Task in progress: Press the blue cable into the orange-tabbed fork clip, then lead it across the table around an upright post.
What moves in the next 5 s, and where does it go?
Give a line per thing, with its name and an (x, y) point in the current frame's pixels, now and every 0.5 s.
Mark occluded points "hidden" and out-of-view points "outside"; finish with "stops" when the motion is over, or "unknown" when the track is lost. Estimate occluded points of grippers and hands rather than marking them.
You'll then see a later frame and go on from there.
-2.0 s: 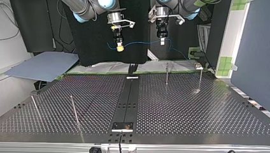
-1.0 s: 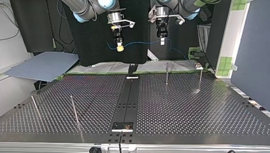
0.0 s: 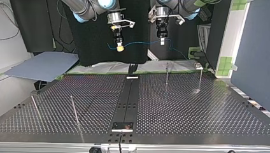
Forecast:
blue cable: (152, 43) (152, 43) (152, 43) (152, 43) (152, 43) (152, 41) (153, 38) (153, 37) (151, 44) (150, 51) (151, 53)
robot's left gripper: (163, 44) (163, 44) (163, 44) (163, 44) (163, 44) (163, 44) (160, 39) (161, 36) (158, 43) (160, 51) (170, 49)
robot's right gripper: (121, 49) (121, 49) (121, 49) (121, 49) (120, 49) (120, 44) (120, 43) (120, 44) (115, 52) (119, 58) (122, 60)

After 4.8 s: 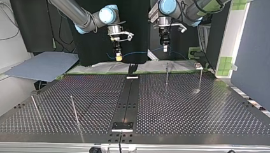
blue cable: (151, 52) (153, 54) (154, 57) (155, 59) (156, 61) (157, 62) (157, 62) (157, 62) (157, 62) (156, 63) (155, 64)
robot's left gripper: (166, 51) (173, 49) (173, 55) (171, 60) (174, 63) (175, 65) (177, 64) (175, 64) (176, 64) (176, 67) (175, 67)
robot's right gripper: (120, 58) (125, 61) (127, 61) (127, 64) (128, 64) (129, 65) (129, 65) (129, 66) (129, 66) (128, 66) (125, 67)

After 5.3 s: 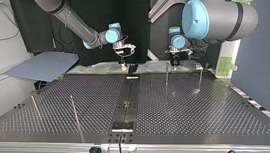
robot's left gripper: (175, 70) (178, 71) (177, 73) (177, 70) (175, 67) (173, 61) (173, 61) (170, 61) stops
robot's right gripper: (125, 68) (123, 71) stops

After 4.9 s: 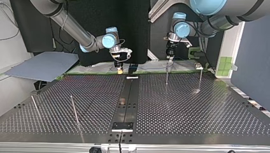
blue cable: (155, 68) (154, 68) (154, 68) (153, 69) (152, 70) (151, 72) (151, 72) (151, 72) (151, 72) (151, 73) (149, 76)
robot's left gripper: (170, 60) (166, 61) (163, 66) (162, 67) (161, 70) (159, 74) (159, 74) (160, 74) (160, 74) (158, 75) (154, 78)
robot's right gripper: (121, 71) (121, 71) (121, 71) (121, 71) (121, 71) (121, 70) (121, 70) (121, 70) (120, 70) (119, 72) (117, 77)

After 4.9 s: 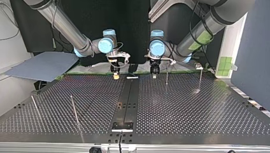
blue cable: (150, 75) (148, 78) (146, 84) (144, 89) (142, 94) (140, 98) (138, 102) (133, 106) (127, 109) (122, 110) (115, 109)
robot's left gripper: (155, 78) (152, 80) (151, 85) (150, 91) (149, 97) (149, 102) (147, 107) (142, 113) (132, 119) (126, 123) (111, 122)
robot's right gripper: (117, 76) (114, 81) (110, 88) (104, 94) (101, 99) (98, 103) (90, 109) (77, 110) (65, 112) (53, 113) (45, 113)

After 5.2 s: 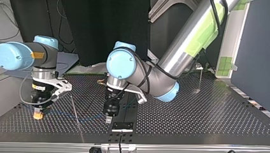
blue cable: (113, 109) (111, 106) (110, 105) (112, 104) (114, 101) (115, 99) (115, 98) (116, 96) stops
robot's left gripper: (109, 122) (106, 117) (103, 113) (104, 113) (106, 109) (105, 107) (105, 107) (108, 104) (114, 102) (116, 102) (117, 102)
robot's right gripper: (42, 113) (33, 112) (28, 110) (31, 109) (38, 105) (50, 96) (57, 89) (66, 81) (67, 76) (70, 70) (69, 66)

